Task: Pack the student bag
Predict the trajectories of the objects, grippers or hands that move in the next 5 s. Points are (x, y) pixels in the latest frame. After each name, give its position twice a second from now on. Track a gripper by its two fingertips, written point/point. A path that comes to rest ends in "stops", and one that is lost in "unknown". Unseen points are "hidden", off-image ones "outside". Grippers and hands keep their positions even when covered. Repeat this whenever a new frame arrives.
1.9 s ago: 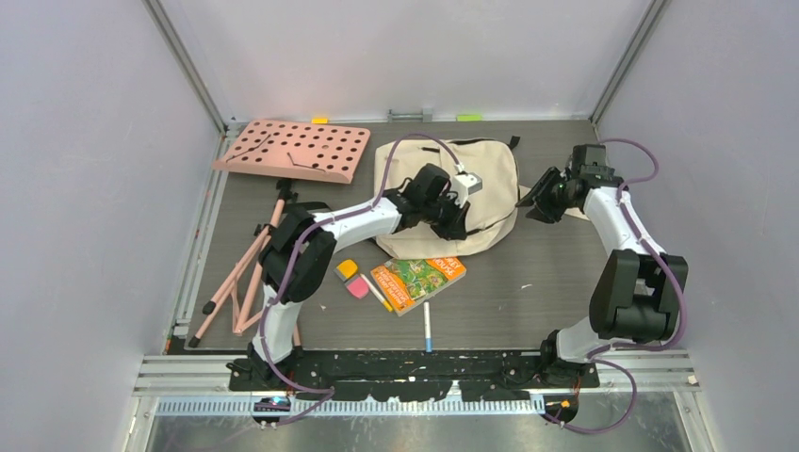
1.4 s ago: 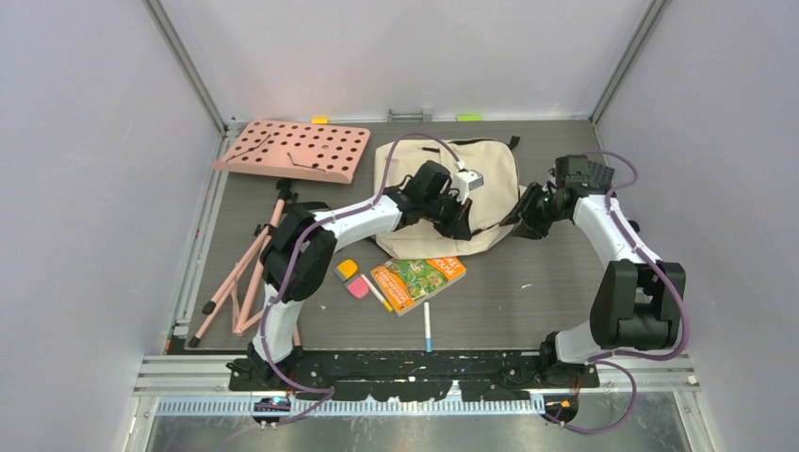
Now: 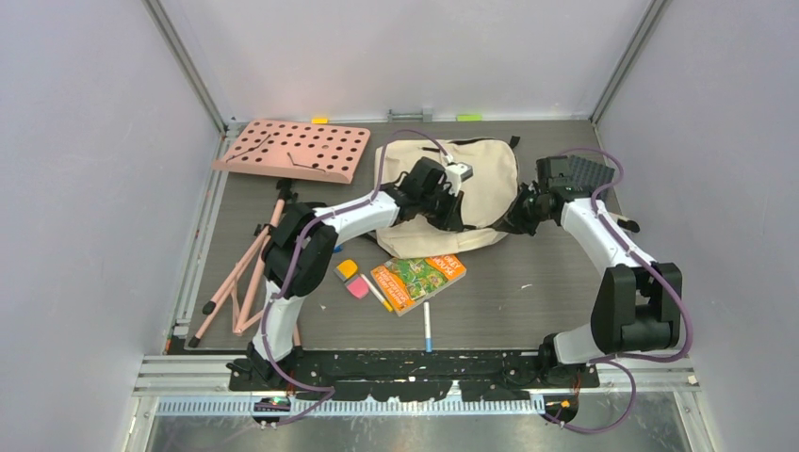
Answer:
robot's left gripper: (461, 227)/(461, 227) (451, 238)/(451, 239) (443, 240)/(444, 240) (421, 220)/(441, 231) (396, 207)/(423, 217) (391, 220)/(413, 230) (400, 221)/(401, 221) (405, 205)/(406, 205) (388, 205)/(411, 205) (387, 227)/(411, 220) (396, 234)/(407, 230)
robot's right gripper: (498, 227)/(498, 227) (502, 231)/(502, 231) (504, 231)/(504, 231) (514, 211)/(529, 220) (515, 212)/(529, 221) (511, 213)/(521, 219) (515, 217)/(515, 217) (515, 208)/(526, 214) (460, 200)/(475, 198) (439, 219)/(451, 212) (446, 222)/(454, 217)

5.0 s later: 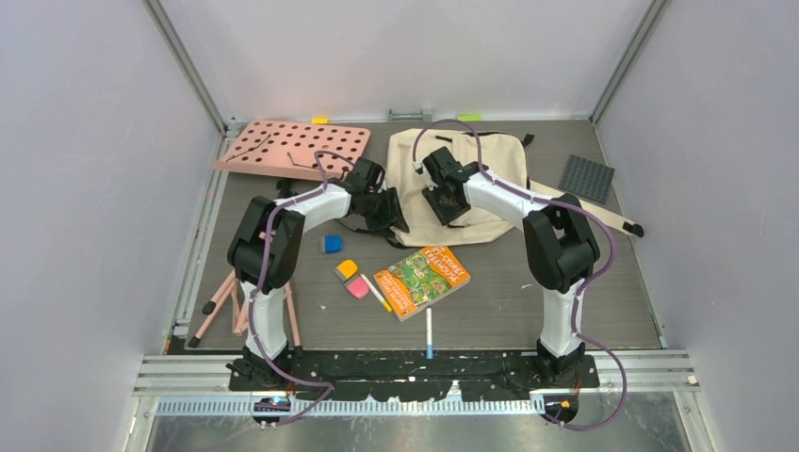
robot's left gripper: (395, 234)/(408, 229) (396, 233)/(404, 230) (397, 231)/(400, 230) (388, 220)/(391, 220) (379, 219)/(381, 219) stops
robot's right gripper: (445, 222)/(454, 216) (445, 228)/(455, 222) (448, 229)/(448, 229) (481, 212)/(481, 212) (471, 226)/(480, 222) (431, 240)/(442, 232) (434, 231)/(443, 224) (439, 227)/(447, 221) (442, 220)/(454, 214) (444, 230)/(453, 226) (454, 226)/(454, 226)

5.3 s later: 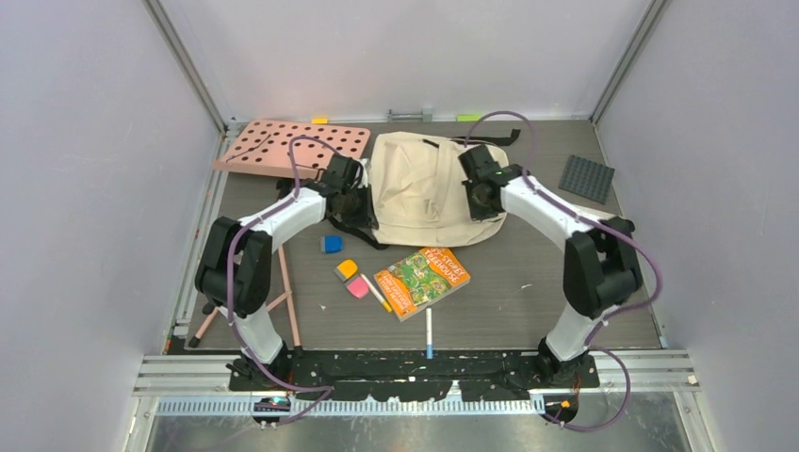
robot's left gripper: (373, 225)/(376, 225) (370, 224)/(373, 224) (395, 195)/(413, 203) (458, 217)/(469, 227) (462, 206)/(471, 212) (458, 186)/(467, 192) (464, 208)/(472, 215) (466, 213)/(474, 221) (455, 239)/(461, 245) (449, 246)/(454, 252) (452, 225)/(466, 235)
robot's right gripper: (483, 217)/(483, 217) (502, 209)/(502, 209) (492, 201)/(492, 201) (487, 203)/(487, 203) (488, 203)/(488, 203) (489, 204)/(489, 204) (489, 204)/(489, 204) (490, 206)/(490, 206) (503, 204)/(503, 204) (505, 181)/(505, 181) (498, 169)/(498, 169)

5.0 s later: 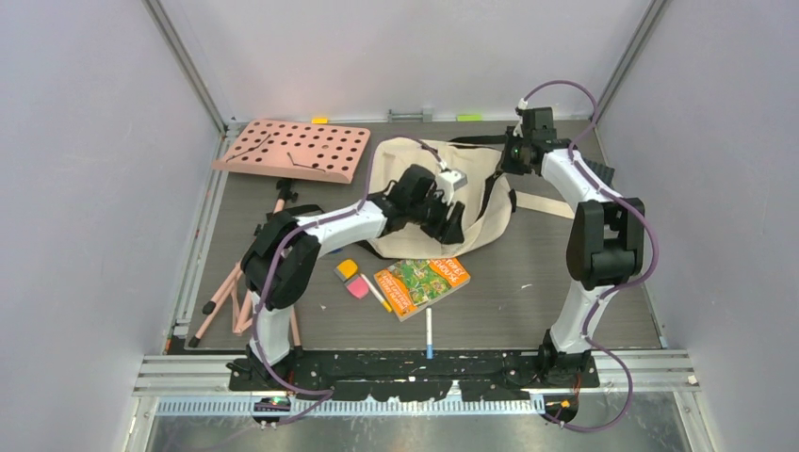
robot's left gripper: (450, 230)/(463, 239) (473, 198)/(491, 199) (481, 206)/(484, 205) (464, 180)/(465, 180) (424, 176)/(425, 176) (390, 182)/(413, 182) (365, 263)/(389, 262) (372, 283)/(393, 279) (379, 287)/(397, 283) (380, 287)/(393, 284) (379, 283)/(401, 279)
robot's right gripper: (498, 169)/(498, 169) (494, 172)/(494, 172) (494, 174)/(494, 174) (506, 158)/(506, 158) (497, 151)/(509, 153) (493, 173)/(516, 179) (453, 262)/(473, 264) (449, 267)/(467, 270) (448, 268)/(461, 271) (442, 267)/(452, 271) (448, 267)/(451, 268)

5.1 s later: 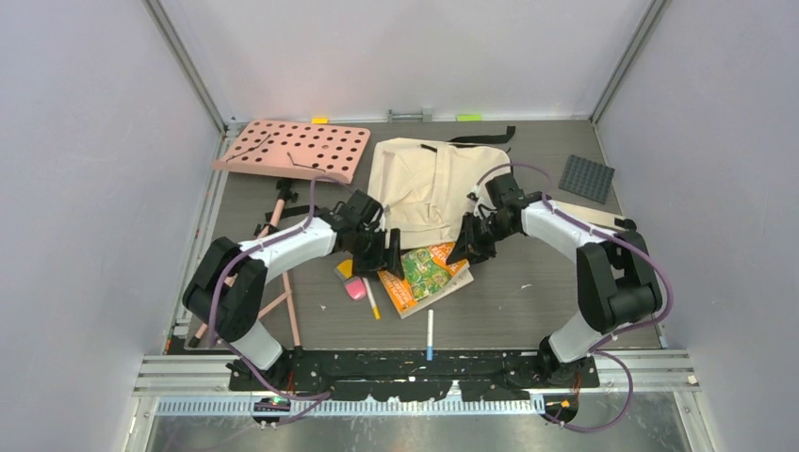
orange and green book: (424, 277) (422, 253) (420, 233) (415, 221) (405, 229) (404, 231) (404, 231) (415, 220) (484, 186) (533, 171) (540, 178)
robot's left gripper: (379, 278)/(402, 275) (372, 219)/(401, 219) (341, 178)/(376, 185) (382, 192)/(407, 198) (406, 204)/(407, 204) (401, 206)/(404, 205) (402, 202)/(404, 202) (403, 199)/(406, 199) (414, 172)/(434, 173) (482, 188)/(505, 189) (493, 194)/(502, 197)
robot's right gripper: (449, 264)/(452, 265) (449, 228)/(454, 230) (452, 215)/(456, 216) (440, 210)/(444, 210) (438, 212)/(442, 212) (432, 185)/(452, 181) (419, 195)/(428, 194) (424, 210)/(426, 210) (507, 162)/(514, 165) (565, 162)/(573, 166) (565, 174)/(573, 178)

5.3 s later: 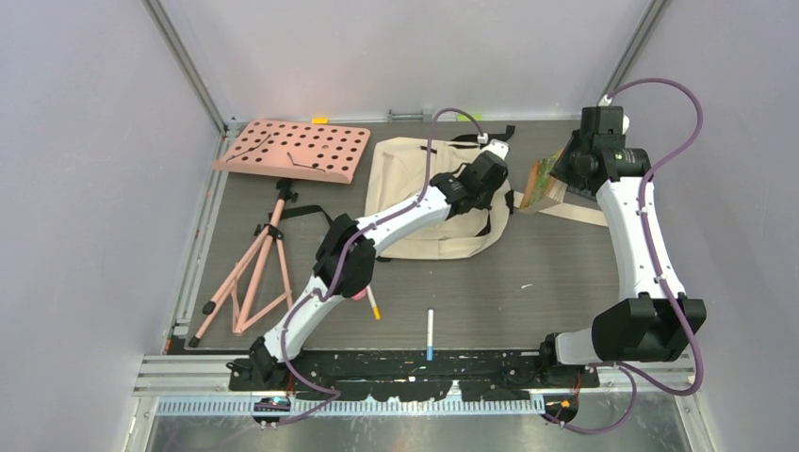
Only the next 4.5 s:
orange and green book: (544, 182) (520, 176) (533, 180) (525, 179) (523, 177) (518, 176) (502, 177) (487, 177) (465, 181) (449, 186)
robot's left gripper: (482, 195)/(483, 196) (469, 180)/(470, 180) (481, 187)/(485, 187) (481, 205)/(498, 211) (470, 214)/(473, 215) (469, 188)/(470, 188) (469, 182)/(470, 182) (470, 178)/(471, 179) stops
robot's right gripper: (556, 174)/(564, 178) (534, 171)/(541, 176) (544, 176)/(551, 180) (536, 175)/(542, 180) (538, 173)/(544, 178) (528, 179)/(534, 185) (512, 186)/(516, 191) (494, 174)/(497, 180) (462, 172)/(466, 177) (457, 182)/(470, 195)

